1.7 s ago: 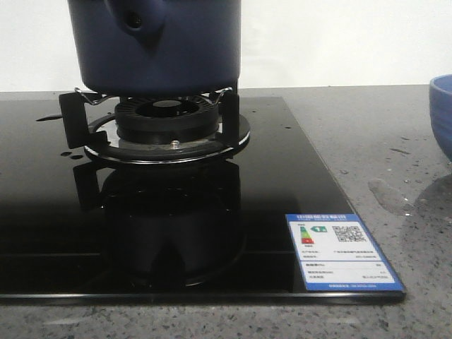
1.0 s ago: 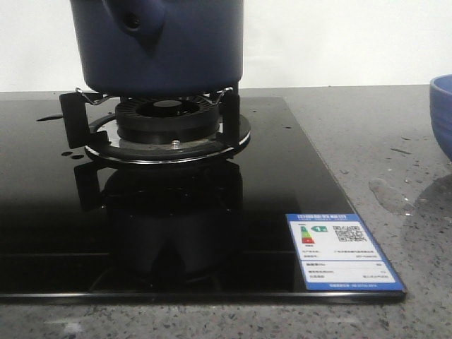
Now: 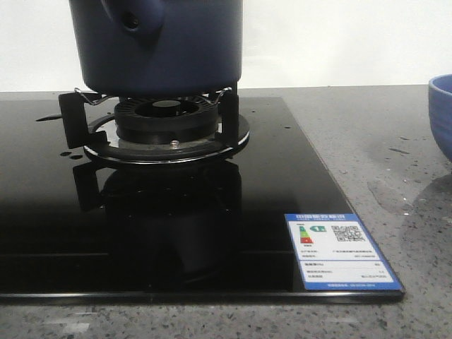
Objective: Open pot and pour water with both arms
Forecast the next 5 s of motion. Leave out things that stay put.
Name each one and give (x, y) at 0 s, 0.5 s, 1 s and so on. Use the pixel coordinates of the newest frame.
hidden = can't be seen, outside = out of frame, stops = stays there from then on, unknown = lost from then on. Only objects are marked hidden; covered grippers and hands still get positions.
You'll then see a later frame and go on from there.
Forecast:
light blue bowl: (441, 114) (436, 118) (429, 32) hidden hidden hidden hidden hidden hidden hidden hidden

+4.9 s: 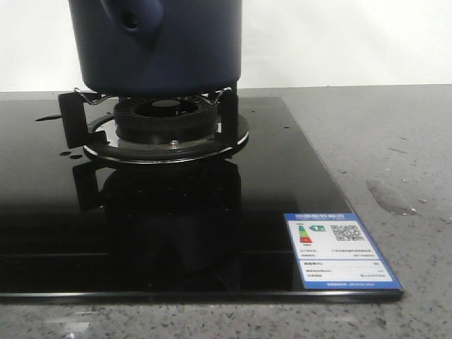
light blue bowl: hidden hidden hidden (413, 102) (415, 124) stops

